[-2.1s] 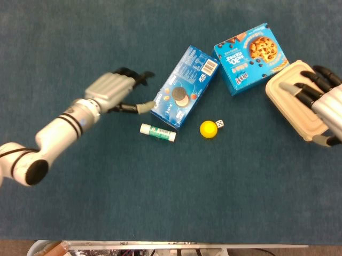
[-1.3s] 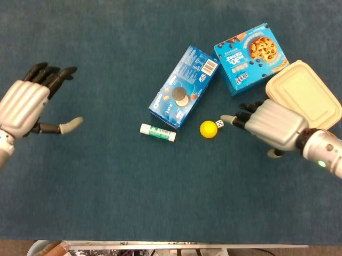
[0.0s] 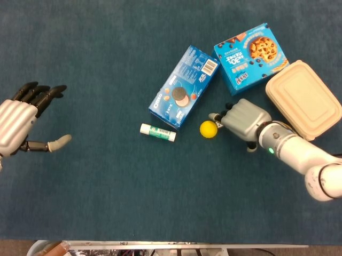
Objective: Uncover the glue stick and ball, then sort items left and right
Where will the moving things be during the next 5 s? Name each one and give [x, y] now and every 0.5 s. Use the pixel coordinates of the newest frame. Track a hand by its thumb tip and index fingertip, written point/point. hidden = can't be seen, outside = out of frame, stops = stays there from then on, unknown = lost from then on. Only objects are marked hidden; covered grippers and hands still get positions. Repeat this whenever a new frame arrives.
yellow ball: [208, 129] [199, 136] [188, 142] [180, 149] [180, 149] [180, 150] [176, 152] [168, 157] stops
small white die: [220, 124] [210, 133] hidden hidden [210, 134] hidden hidden [192, 134] stops
left robot hand: [70, 137]/[65, 87] [67, 139]/[63, 89] [64, 140]/[58, 90] [66, 140]/[61, 90] [73, 143]/[70, 93] [70, 143]/[66, 93] [63, 142]/[58, 92] [59, 143]/[56, 91] [55, 147]/[65, 93] [81, 158]/[105, 109] [121, 181]/[159, 144]
right robot hand: [249, 150]/[210, 116] [238, 158]/[198, 125] [220, 165]/[177, 134] [213, 169]/[169, 137] [245, 158]/[204, 124] [233, 165]/[190, 134] [208, 173]/[164, 143] [198, 172]/[154, 140] [224, 148]/[181, 110] [284, 105]/[250, 53] [310, 101]/[283, 46]

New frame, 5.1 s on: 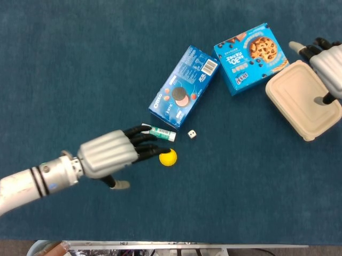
yellow ball: [168, 157] [168, 157] [168, 157] [168, 157] [159, 153] [131, 143] [107, 136] [102, 135] hidden [102, 135] [102, 135]
left robot hand: [129, 185]/[169, 150] [162, 201]/[191, 162] [165, 195]/[189, 157] [163, 199]/[186, 161] [154, 195]/[175, 158] [130, 183]/[148, 145] [107, 168]/[120, 129] [107, 161]/[118, 120] [148, 179]/[163, 137] [170, 188]/[188, 150] [175, 181]/[187, 146]
right robot hand: [315, 100]/[290, 44] [325, 100]/[301, 45] [325, 101]/[302, 47] [326, 103]/[305, 48] [326, 104]/[305, 49] [323, 105]/[301, 49] [321, 105]/[300, 48] [323, 103]/[303, 46] [330, 101]/[311, 44] [336, 99]/[318, 42] [336, 100]/[319, 42]

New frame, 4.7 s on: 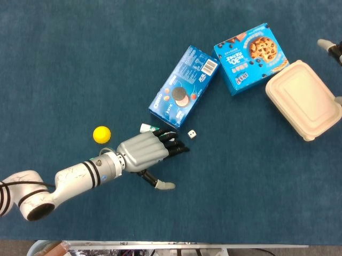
green and white glue stick: [158, 133] [158, 132] [144, 128] hidden hidden hidden [79, 124] stops
left robot hand: [174, 186]/[189, 149] [175, 178]/[186, 145] [162, 170]/[171, 136] [135, 157]/[140, 123] [111, 146]/[111, 113] [106, 145]/[107, 108] [129, 173]/[143, 129] [154, 192]/[178, 147] [151, 185]/[173, 142] [126, 174]/[140, 128] [107, 172]/[119, 122]
right robot hand: [336, 100]/[319, 42] [337, 100]/[320, 43] [336, 100]/[319, 42] [331, 100]/[314, 43] [328, 100]/[310, 43] [326, 103]/[307, 46] [326, 105]/[307, 47] [324, 108]/[304, 49] [301, 123]/[272, 70] [262, 145]/[225, 106] [234, 158]/[195, 128]

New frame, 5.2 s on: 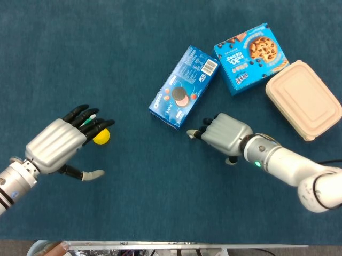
small white die: [192, 134] [190, 133] hidden hidden [170, 135] [170, 135] [169, 134] [164, 132] stops
blue Oreo box: [184, 87] [184, 87] [183, 86] [183, 84] [183, 77] [181, 71] stops
left robot hand: [103, 172]/[114, 122] [102, 173]/[112, 123] [97, 173]/[107, 122] [98, 176]/[108, 124] [98, 177]/[108, 125] [96, 176]/[106, 125] [95, 177]/[105, 126] [91, 176]/[101, 125] [95, 177]/[106, 126] [118, 182]/[139, 133] [145, 179]/[173, 137]
right robot hand: [227, 162]/[188, 132] [219, 162]/[180, 134] [196, 164]/[154, 137] [196, 158]/[154, 129] [200, 152]/[159, 121] [198, 152]/[158, 121] [203, 161]/[161, 133] [192, 163]/[150, 135] [203, 147]/[162, 115] [252, 118]/[217, 75] [303, 108]/[276, 57]

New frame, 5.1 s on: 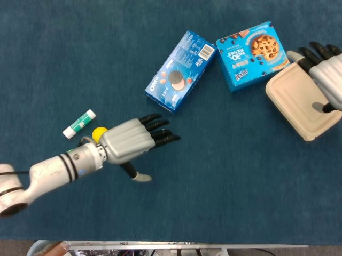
small white die: [163, 133] hidden hidden hidden hidden hidden hidden hidden [122, 132] hidden hidden
left robot hand: [150, 179]/[180, 138] [159, 168]/[183, 129] [154, 172]/[175, 134] [136, 167]/[155, 128] [130, 163]/[146, 122] [141, 166]/[158, 124] [138, 164]/[153, 124] [129, 164]/[144, 124] [111, 163]/[123, 123] [126, 170]/[141, 127] [128, 169]/[142, 128]
right robot hand: [314, 106]/[288, 54] [328, 103]/[307, 51] [329, 106]/[308, 54] [328, 106]/[308, 54] [328, 108]/[308, 55] [332, 109]/[313, 55] [334, 109]/[315, 56] [334, 110]/[316, 56] [330, 110]/[311, 56] [332, 110]/[314, 56] [336, 110]/[319, 56]

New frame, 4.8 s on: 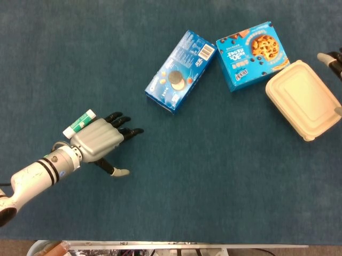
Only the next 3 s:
left robot hand: [128, 172]/[143, 131] [125, 164]/[136, 123] [113, 152]/[122, 110] [89, 133]/[95, 86] [46, 118]/[46, 63] [21, 123]/[7, 66] [14, 129]/[0, 71]

